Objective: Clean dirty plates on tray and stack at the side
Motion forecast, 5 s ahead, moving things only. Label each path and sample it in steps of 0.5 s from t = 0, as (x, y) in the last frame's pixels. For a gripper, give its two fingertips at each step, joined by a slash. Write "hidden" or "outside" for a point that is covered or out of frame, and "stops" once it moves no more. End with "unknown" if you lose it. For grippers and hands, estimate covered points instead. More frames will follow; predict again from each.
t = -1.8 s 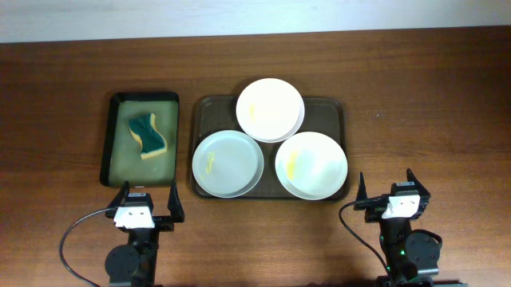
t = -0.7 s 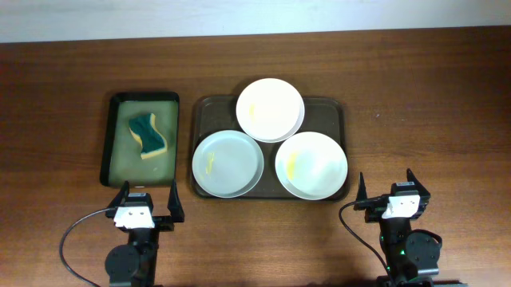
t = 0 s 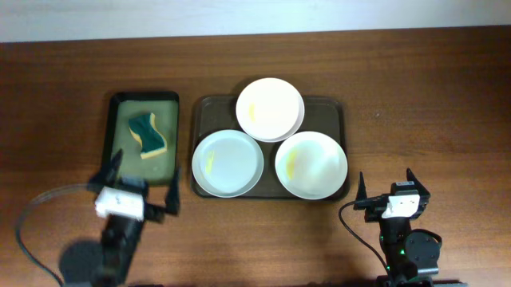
green and yellow sponge: (148, 136) (148, 136) (148, 137) (149, 138) (143, 129) (134, 118) (126, 108) (127, 116) (133, 108) (215, 159) (232, 170)
robot's left gripper: (126, 151)/(179, 165) (114, 128)/(153, 121) (119, 145)/(152, 126) (132, 146)/(158, 132) (150, 140)/(150, 140) (149, 140)/(149, 140) (128, 104)/(128, 104) (125, 117)/(125, 117) (130, 102)/(130, 102) (241, 162)/(241, 162) (224, 161)/(243, 157)

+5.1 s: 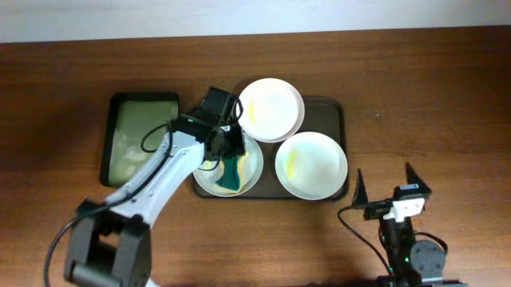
green and yellow sponge: (232, 169) (232, 169) (232, 169) (232, 169) (232, 169) (232, 169) (230, 170) (224, 169) (216, 164) (208, 160) (185, 152)
robot's left gripper: (227, 149)/(242, 146) (190, 149)/(210, 143) (189, 150)/(211, 143) (189, 150)/(210, 143) (189, 150)/(210, 143) (204, 150)/(221, 147) (229, 168)/(243, 167) (214, 162)/(215, 162) (201, 140)/(201, 140) (216, 153)/(216, 153) (179, 133)/(179, 133)
robot's right gripper: (358, 170)/(402, 163) (344, 160)/(384, 144) (267, 132)/(293, 124) (260, 149)/(277, 148) (255, 159)/(268, 157) (261, 159)/(261, 159) stops

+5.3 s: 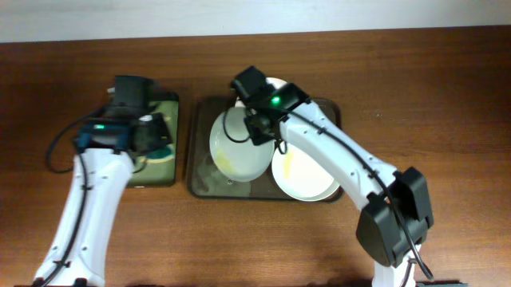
green and yellow sponge: (157, 143) (136, 151) (136, 151) (136, 151) (136, 151) (136, 151) (140, 147) (179, 144) (205, 142) (206, 138) (212, 145)
pale blue plate: (242, 144) (224, 116) (238, 103) (330, 102) (390, 109) stops
pale pink plate: (269, 109) (269, 109) hidden (269, 109) (269, 109) (269, 109) (255, 122) (238, 141) (231, 149) stops
robot's left gripper: (155, 134)/(155, 134) (127, 145)/(127, 145) (127, 146)/(127, 146) (127, 145)/(127, 145) (127, 145)/(127, 145) (127, 145)/(127, 145) (127, 145)/(127, 145) (173, 135)/(173, 135) (226, 142)/(226, 142) (204, 151)/(204, 151) (223, 139)/(223, 139)
robot's right gripper: (268, 127)/(269, 127) (229, 100)/(230, 100) (249, 111)/(249, 111) (382, 83)/(382, 83) (410, 101)/(422, 107) (288, 101)/(305, 98) (287, 111)/(289, 111) (261, 138)/(263, 137) (261, 139)/(261, 139) stops

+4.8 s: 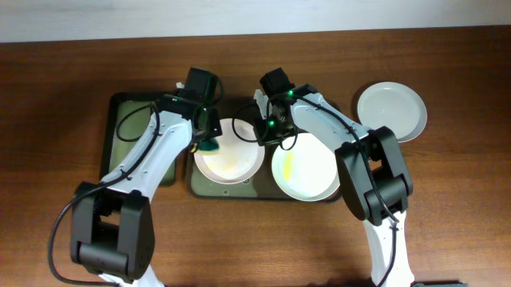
green and yellow sponge: (207, 136) (221, 157) hidden (147, 158) (168, 150) (195, 140) (221, 130) (218, 141) (177, 100) (163, 146) (161, 155)
pale pink plate: (229, 151) (230, 151) (229, 150) (236, 116) (238, 117) (238, 128) (239, 139) (238, 137) (237, 136) (249, 101) (255, 103)
robot's left gripper: (204, 131)/(204, 131) (223, 156)/(223, 156) (175, 131)/(175, 131) (135, 149)/(135, 149) (150, 160)/(150, 160) (153, 152)/(153, 152) (222, 127)/(222, 127) (211, 136)/(211, 136) (170, 104)/(170, 104) (151, 147)/(151, 147) (153, 148)/(153, 148)
robot's right gripper: (260, 141)/(260, 141) (260, 141)/(260, 141) (259, 141)/(259, 141) (262, 93)/(263, 93) (258, 87)/(258, 87) (271, 101)/(271, 101) (268, 126)/(268, 126) (268, 127)/(268, 126) (267, 124)/(268, 124) (262, 79)/(262, 79) (269, 74)/(269, 74)

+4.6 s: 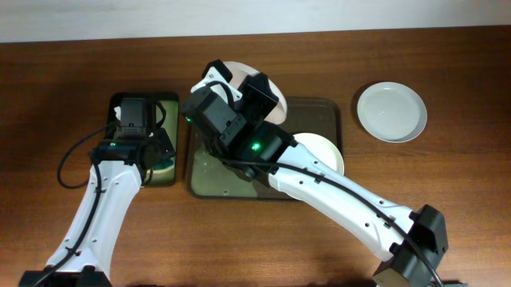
green and yellow sponge: (161, 155) (161, 155) (161, 155) (161, 155) (162, 152) (162, 152) (163, 152) (192, 148) (247, 153) (251, 156) (254, 163)
pale pink plate: (252, 94) (256, 105) (306, 107) (398, 101) (393, 111) stops
cream white plate: (307, 167) (307, 167) (307, 167) (307, 167) (307, 167) (307, 167) (304, 167) (271, 163) (262, 161) stops
robot's left gripper: (153, 148)/(153, 148) (153, 148)/(153, 148) (153, 150)/(153, 150) (154, 148)/(154, 148) (156, 146)/(156, 146) (156, 146)/(156, 146) (157, 146)/(157, 146) (187, 145)/(187, 145) (244, 148)/(244, 148) (252, 150)/(252, 150) (255, 159)/(255, 159)
robot's right gripper: (263, 76)/(263, 76) (264, 80)/(265, 80) (348, 79)/(349, 79) (422, 108)/(435, 114) (328, 119)/(355, 123) (320, 150)/(338, 146) (324, 167)/(337, 166) (299, 163)/(303, 163) (293, 160)/(293, 160) (292, 161)/(292, 161) (286, 165)/(298, 165)

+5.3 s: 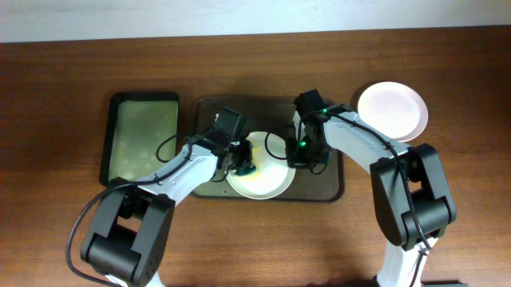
green and yellow sponge: (244, 160) (249, 159) (245, 155) (240, 138) (247, 152) (215, 128) (156, 142) (142, 147) stops
cream white plate: (260, 165) (260, 165) (259, 164) (258, 163) (258, 165) (260, 165) (265, 132) (256, 107) (274, 98) (407, 74) (393, 111)
robot's left gripper: (243, 156)/(243, 156) (234, 134)/(234, 134) (251, 156)/(251, 156) (222, 137)/(222, 137) (252, 157)/(252, 157) (209, 143)/(209, 143) (141, 143)/(141, 143) (136, 144)/(136, 144) stops
robot's right gripper: (293, 167)/(293, 167) (293, 167)/(293, 167) (293, 166)/(294, 166) (290, 166)/(290, 166) (292, 166)/(292, 166) (290, 166)/(291, 166) (295, 109)/(295, 109) (260, 85)/(260, 84) (301, 75)/(301, 75) (439, 91)/(440, 91) (406, 104)/(425, 121)

